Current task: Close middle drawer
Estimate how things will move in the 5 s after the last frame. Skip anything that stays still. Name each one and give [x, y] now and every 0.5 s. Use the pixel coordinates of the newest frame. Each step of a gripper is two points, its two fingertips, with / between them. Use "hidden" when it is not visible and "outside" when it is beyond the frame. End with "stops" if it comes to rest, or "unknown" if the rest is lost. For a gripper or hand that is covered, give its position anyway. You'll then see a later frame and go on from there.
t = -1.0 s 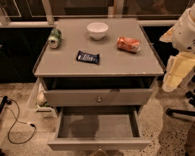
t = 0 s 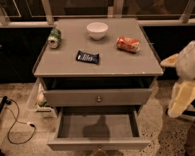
robot gripper: [161, 64]/[172, 116] [156, 95]/[166, 144] [153, 122]/[158, 147] [150, 139]/[151, 144] [146, 142]/[147, 147] [141, 145]/[142, 149] [135, 147]/[137, 151] [131, 149]/[132, 152] [128, 150]/[129, 153] [121, 150]/[122, 153] [117, 147]/[118, 149]

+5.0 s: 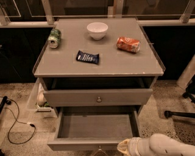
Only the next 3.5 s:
gray wooden drawer: [99, 128] [99, 127] [99, 126] [99, 124] [99, 119] [98, 114] [98, 111] [98, 111]
robot gripper: [117, 147]/[118, 149] [118, 147]/[119, 149] [117, 147]/[118, 149] [118, 143]/[117, 149] [118, 132]/[115, 149] [115, 122]/[112, 141] [114, 117]/[111, 137] [115, 115]/[112, 140]

